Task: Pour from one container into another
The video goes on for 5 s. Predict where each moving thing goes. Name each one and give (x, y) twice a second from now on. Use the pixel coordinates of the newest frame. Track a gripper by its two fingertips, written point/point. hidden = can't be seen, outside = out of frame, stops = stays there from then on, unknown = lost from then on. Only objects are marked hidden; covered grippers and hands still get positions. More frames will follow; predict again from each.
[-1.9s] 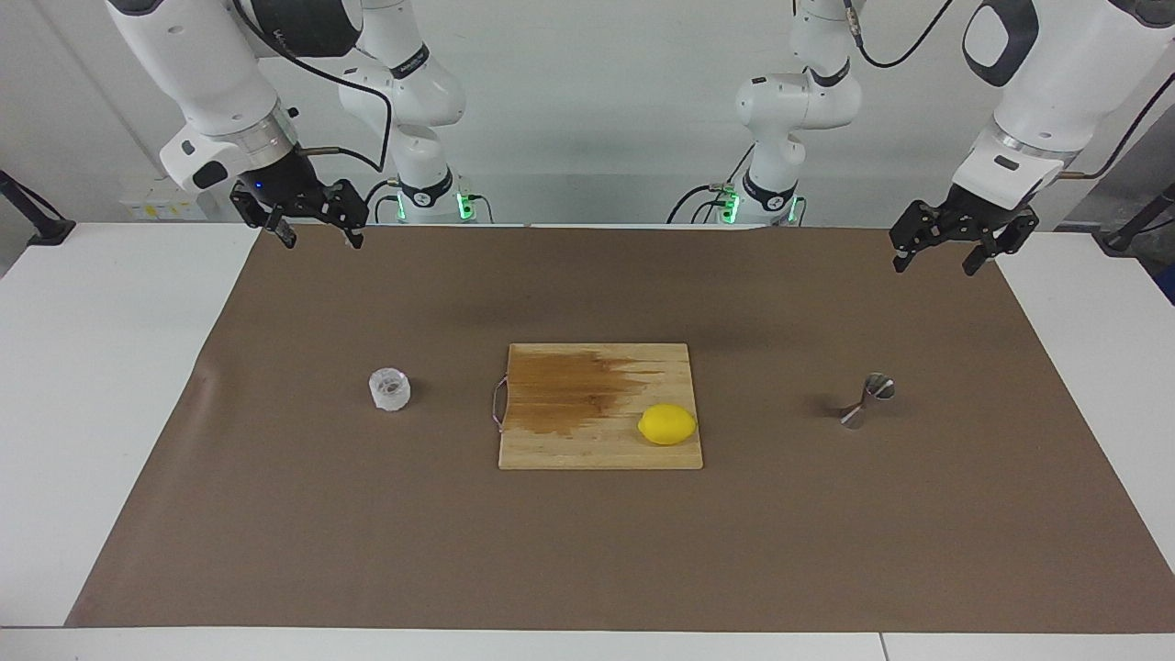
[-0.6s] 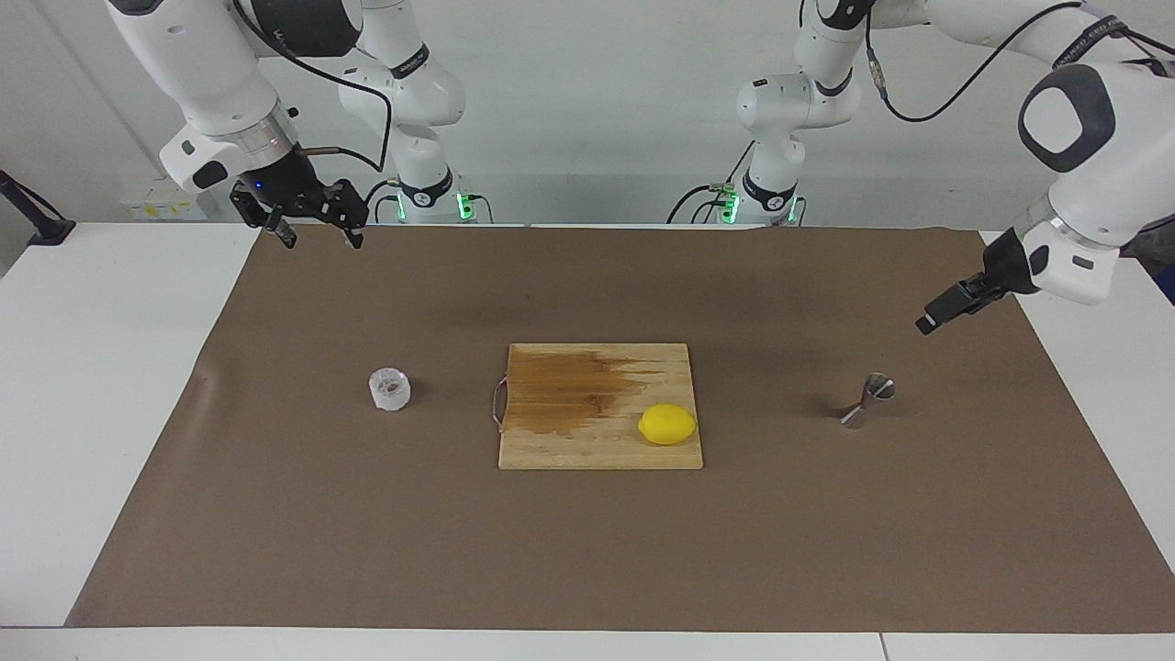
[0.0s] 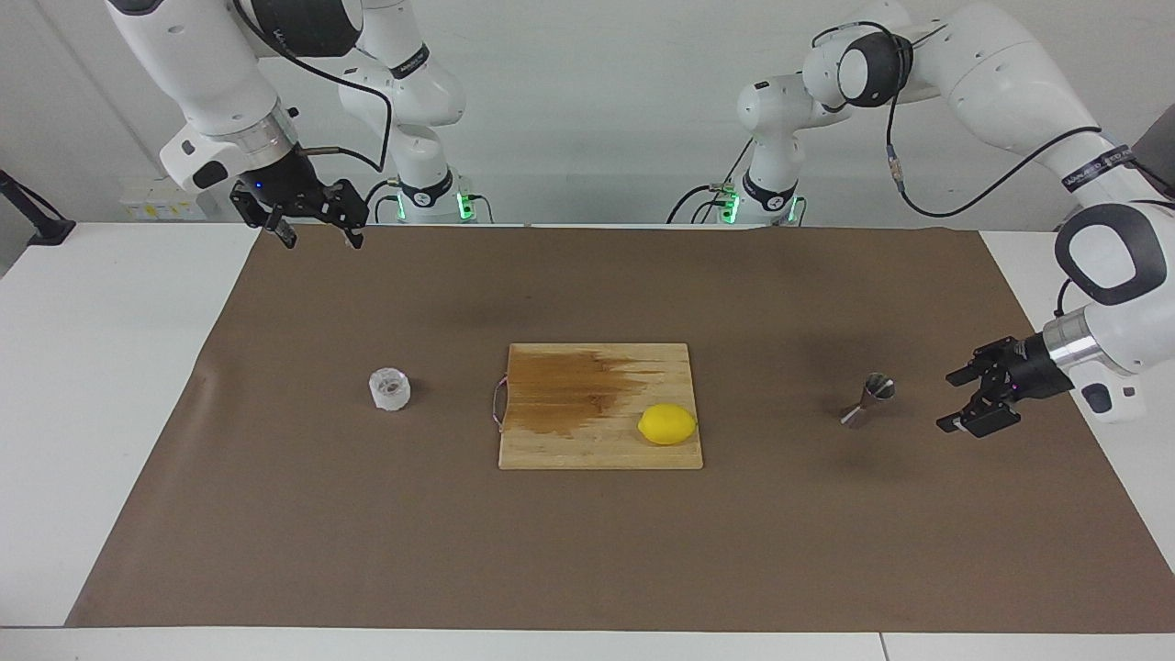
metal jigger: (868, 400) (868, 400) (868, 400) (868, 400) (868, 400) (868, 400) (869, 401) (873, 406) (869, 404) (819, 394) (740, 387)
robot's left gripper: (944, 423)/(952, 382) (962, 454)/(955, 408) (966, 464)/(949, 418) (927, 454)/(905, 408) (896, 446)/(871, 401) (882, 441)/(856, 397) (878, 435)/(853, 395) (864, 422)/(858, 412) (868, 420)/(861, 410) (810, 408)/(805, 397) (728, 400)/(724, 389)

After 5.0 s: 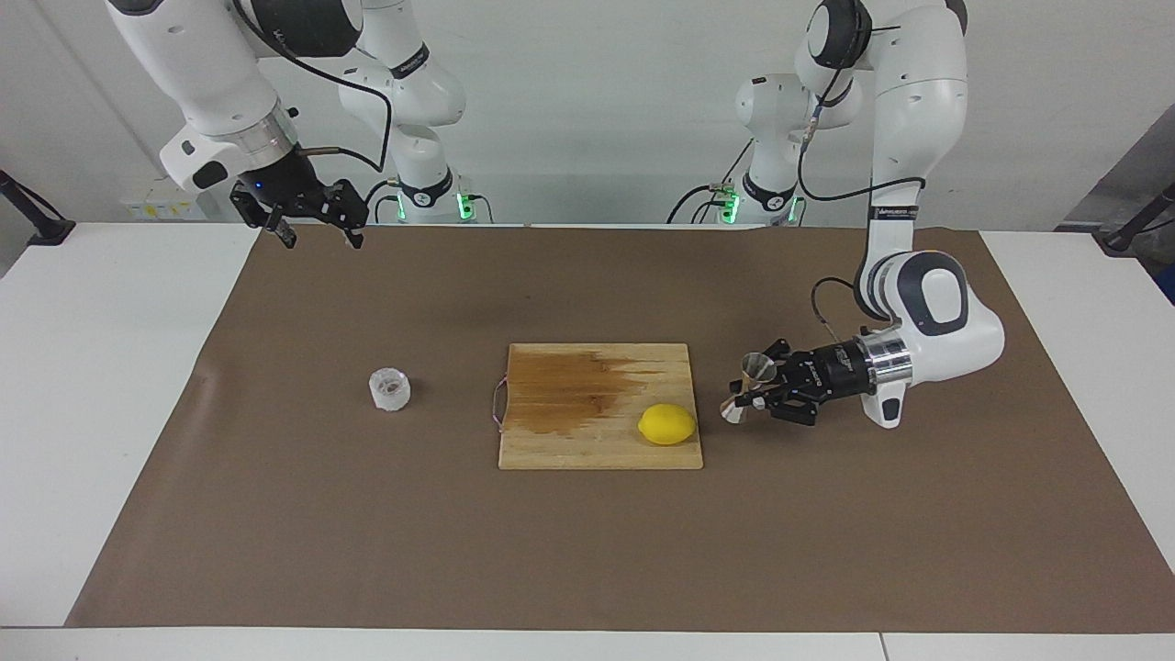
metal jigger: (747, 387) (669, 380) (622, 377) (584, 372) stops
robot's left gripper: (737, 401)/(733, 389) (658, 395)/(655, 384) (615, 392)/(612, 380) (571, 384)/(569, 374) (575, 391)/(573, 382) (579, 397)/(573, 373) (599, 401)/(594, 362) (626, 387)/(639, 359) (670, 366)/(700, 348) (733, 347)/(781, 342) (847, 319)/(902, 323)
robot's right gripper: (295, 243)/(357, 243) (295, 243)/(357, 243) (295, 243)/(357, 243) (295, 243)/(357, 243) (295, 243)/(357, 243) (295, 243)/(357, 243) (295, 243)/(357, 243) (295, 243)/(357, 243) (296, 242)/(358, 242) (297, 238)/(360, 231) (275, 287)/(334, 260)

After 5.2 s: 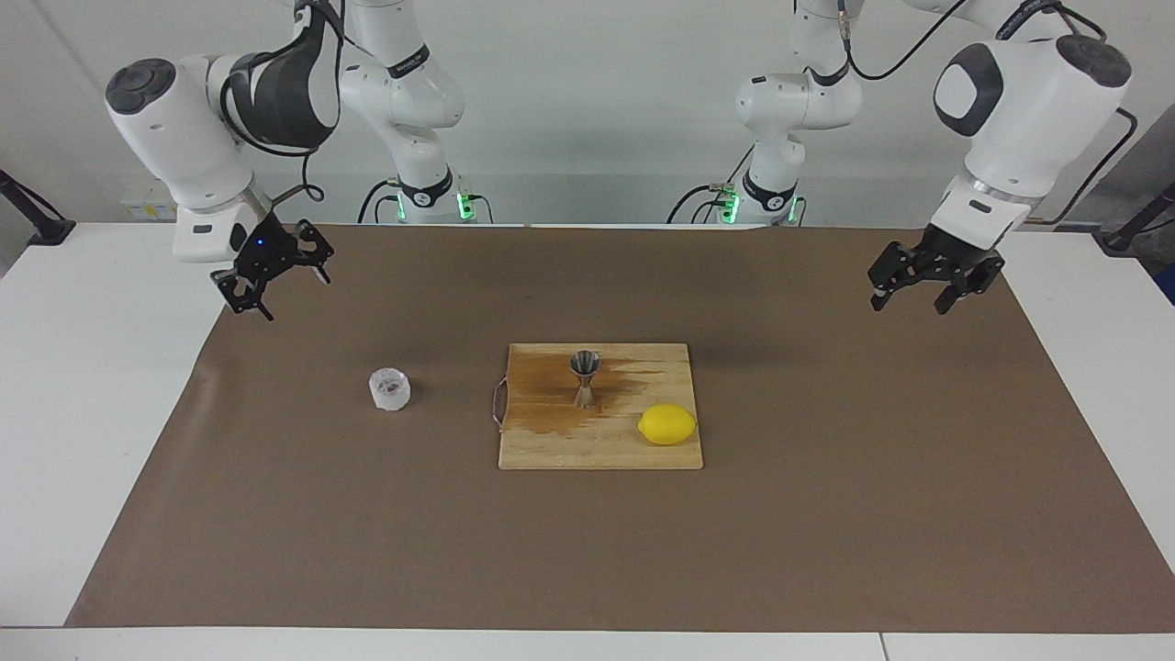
small clear glass: (389, 389) (389, 389) (389, 389) (389, 389) (389, 389) (389, 389) (389, 389) (389, 389) (384, 388) (406, 392) (472, 379)
robot's left gripper: (878, 306)/(937, 309) (919, 275)/(984, 277) (907, 267)/(971, 269) stops
robot's right gripper: (272, 314)/(324, 281) (282, 356)/(316, 312) (276, 362)/(309, 318) (292, 385)/(321, 340) (336, 393)/(355, 347) (365, 410)/(380, 365) (391, 412)/(403, 367) (402, 409)/(412, 366) (403, 406)/(409, 383) (411, 416)/(419, 392) (500, 403)/(505, 389)

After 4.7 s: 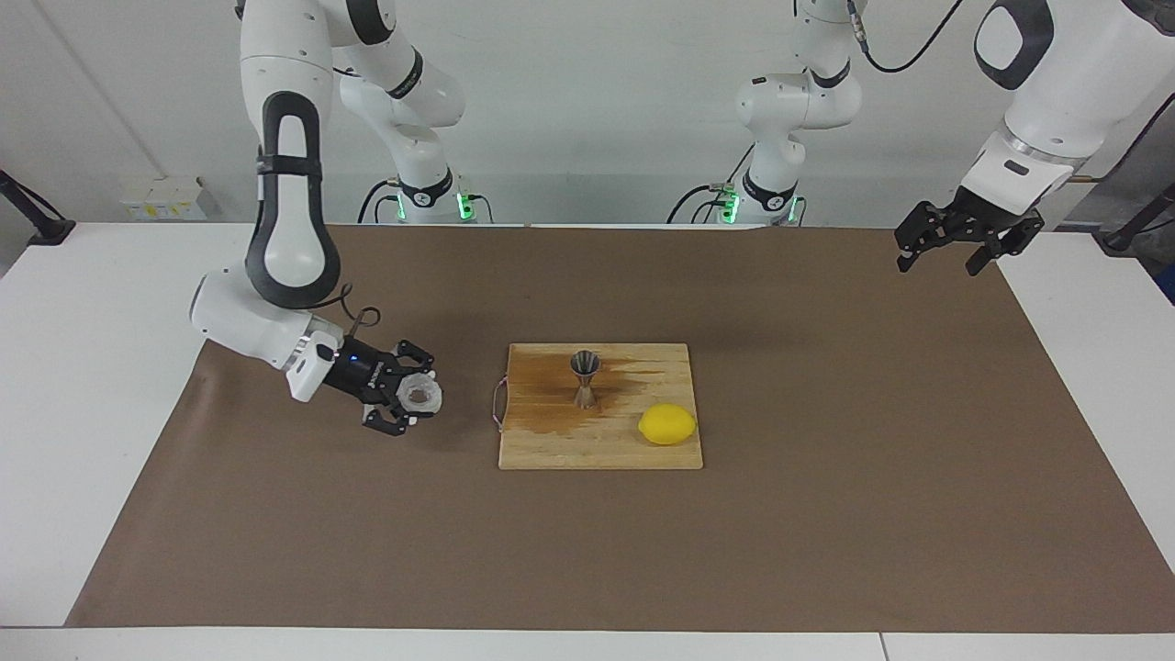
small clear glass: (419, 395) (499, 370) (546, 352) (563, 340) (562, 341) (562, 344) stops
robot's right gripper: (438, 418)/(447, 396) (519, 395)/(523, 381) (555, 374)/(558, 361) (567, 370)/(568, 357) (566, 374)/(567, 362) (563, 375)/(562, 363) (562, 377)/(561, 365) (562, 378)/(561, 366) (563, 377)/(562, 366) stops

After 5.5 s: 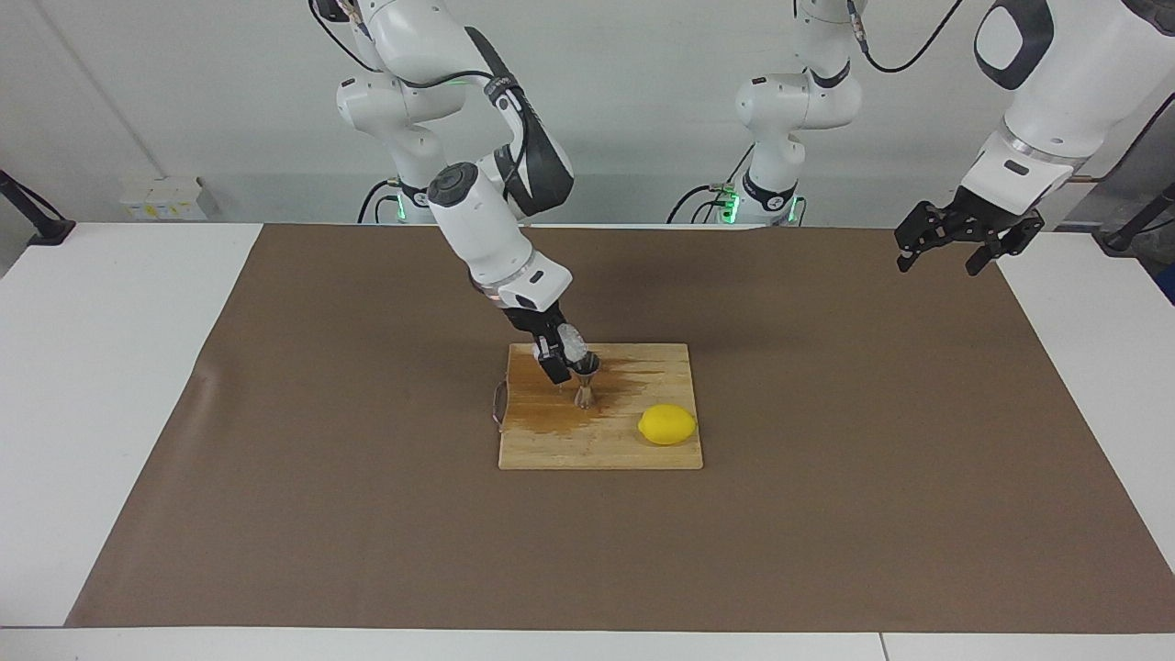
small clear glass: (571, 343) (571, 343) (569, 344) (559, 349) (527, 355) (483, 359) (416, 353) (411, 368) (407, 377) (406, 387) (406, 387)
robot's right gripper: (571, 375)/(570, 364) (571, 375)/(570, 364) (571, 375)/(570, 364) (561, 381)/(561, 369) (539, 390)/(543, 378) (500, 386)/(505, 372) (440, 374)/(444, 361) (435, 389)/(439, 377) (423, 402)/(432, 376) (402, 404)/(416, 363) (353, 365)/(378, 319)

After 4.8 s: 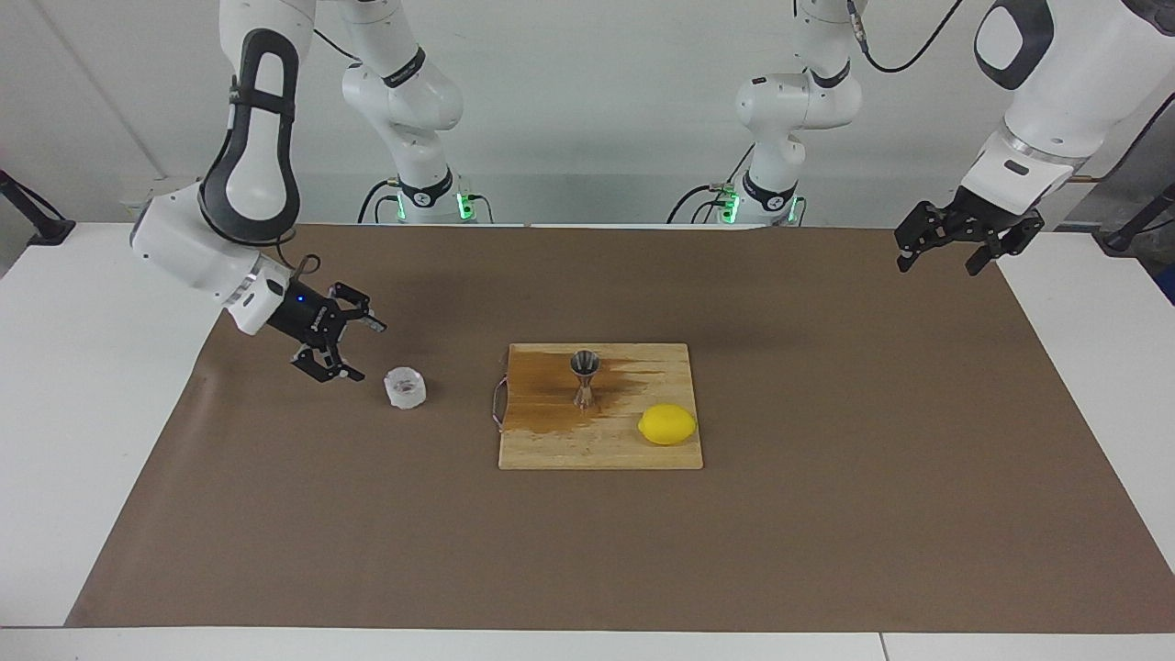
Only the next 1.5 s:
robot's right gripper: (365, 379)/(385, 333) (349, 366)/(385, 324) (345, 323)/(400, 305) (333, 257)/(393, 259)

